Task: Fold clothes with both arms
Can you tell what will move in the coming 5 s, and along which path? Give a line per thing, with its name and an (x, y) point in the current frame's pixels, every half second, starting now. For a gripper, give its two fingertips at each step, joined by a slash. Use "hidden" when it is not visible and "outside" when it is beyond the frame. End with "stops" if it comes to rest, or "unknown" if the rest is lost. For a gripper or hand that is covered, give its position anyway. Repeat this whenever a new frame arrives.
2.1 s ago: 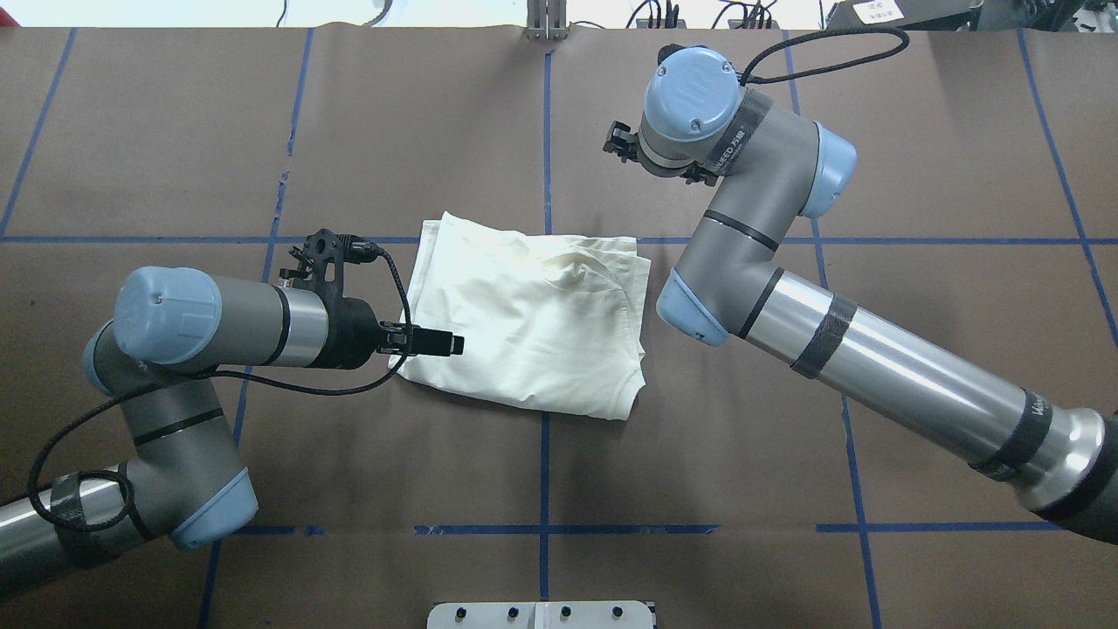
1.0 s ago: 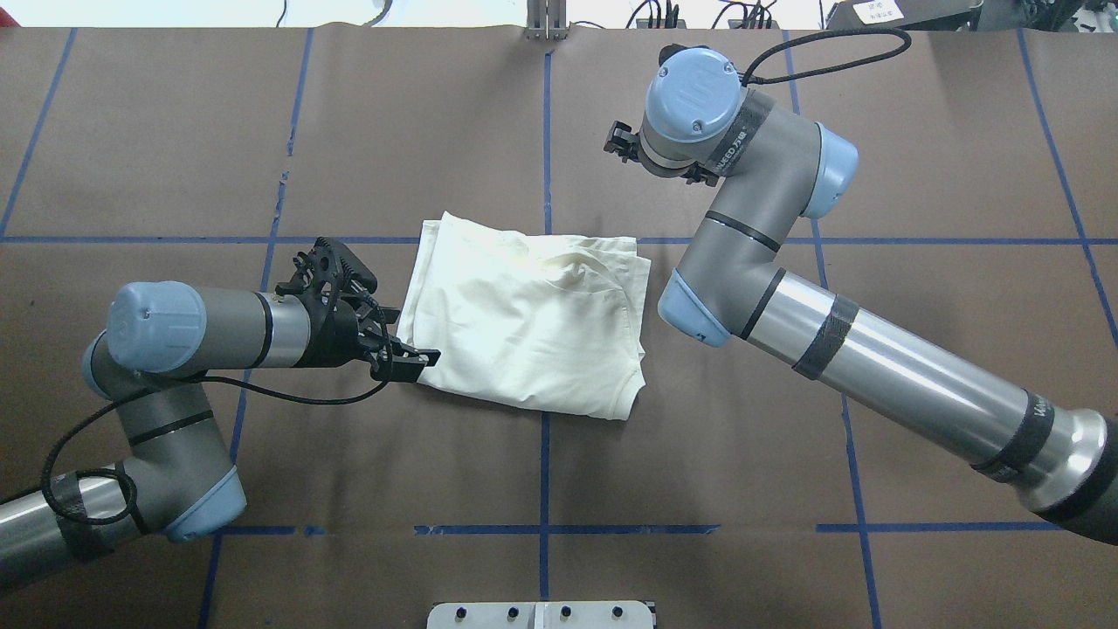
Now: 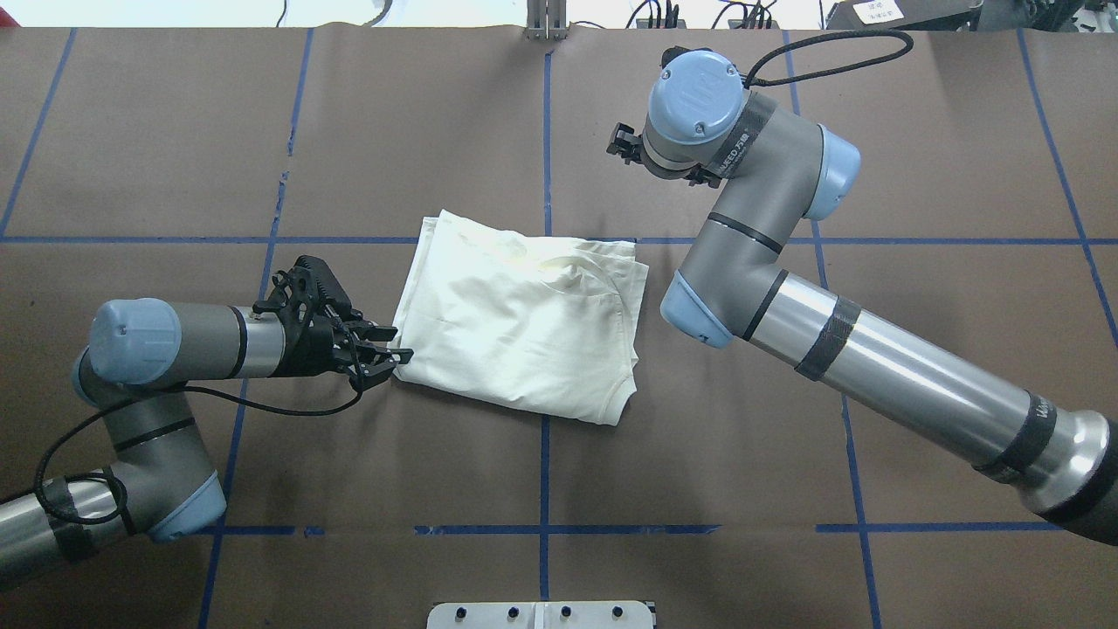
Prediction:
robot's left gripper: (397, 334)/(412, 356) (399, 349)/(399, 349) (402, 349)/(402, 350) (416, 367)/(417, 368) (424, 375)/(426, 377) (372, 293)/(401, 319) (422, 258)/(467, 259) (448, 266)/(493, 247) (444, 270)/(485, 246) (434, 277)/(473, 254) (434, 279)/(472, 256)

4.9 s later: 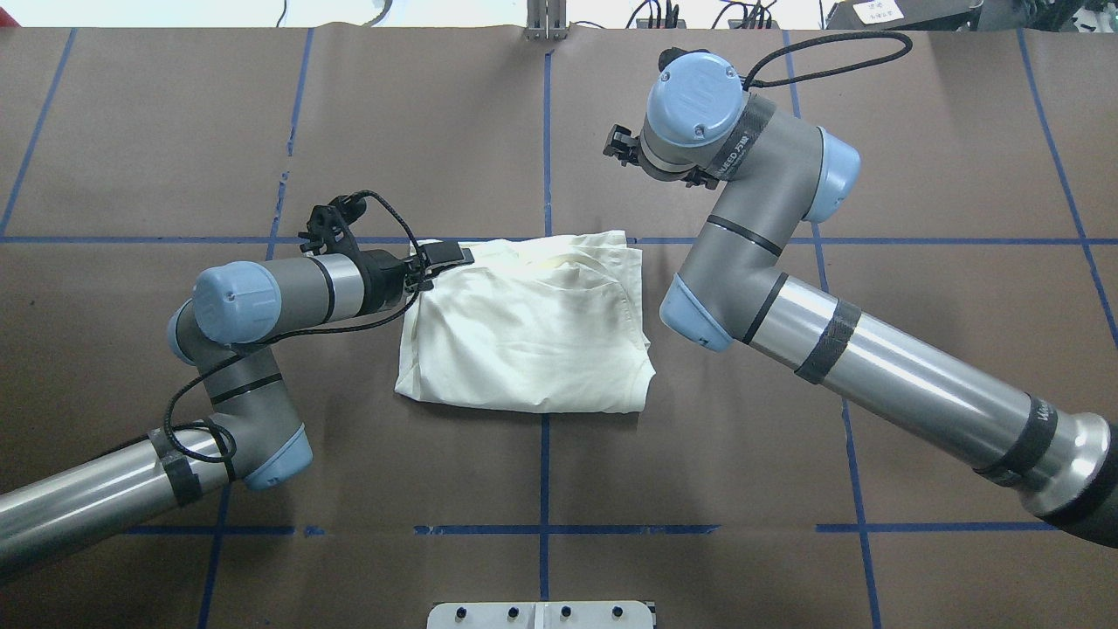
robot's left gripper: (433, 281)/(471, 258) (438, 260)/(475, 235) (451, 246)/(490, 220) (439, 249)/(479, 223) (432, 248)/(472, 223) (411, 209)/(454, 187) (352, 183)/(397, 173) (347, 181)/(391, 172) stops
robot's right gripper: (628, 161)/(686, 180) (628, 162)/(687, 181) (628, 162)/(687, 181) (630, 163)/(689, 182) (630, 163)/(689, 182) (617, 161)/(677, 181) (578, 204)/(639, 221) (551, 265)/(614, 269) (533, 291)/(596, 285) (514, 293)/(576, 286) (548, 249)/(608, 246)

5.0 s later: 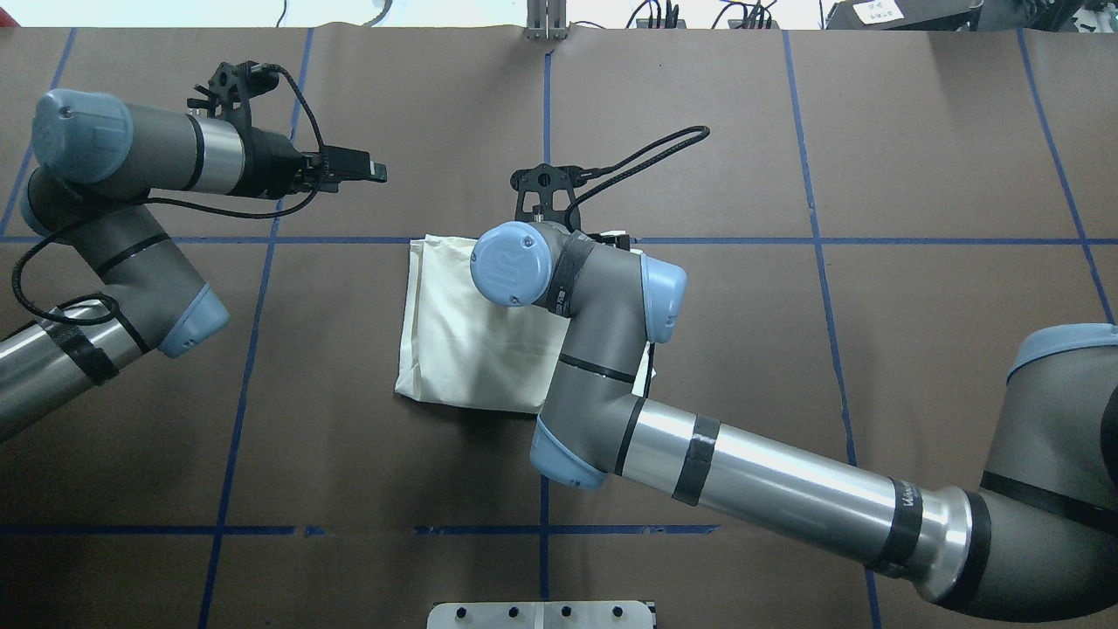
robot's left gripper: (341, 185)/(385, 176) (340, 184)/(385, 175) (286, 151)/(339, 157) (107, 39)/(168, 78) outside outside outside outside outside outside outside
robot's right gripper: (550, 247)/(609, 243) (591, 171)/(652, 174) (729, 108)/(799, 102) (957, 104)/(1029, 84) outside outside outside outside outside stops

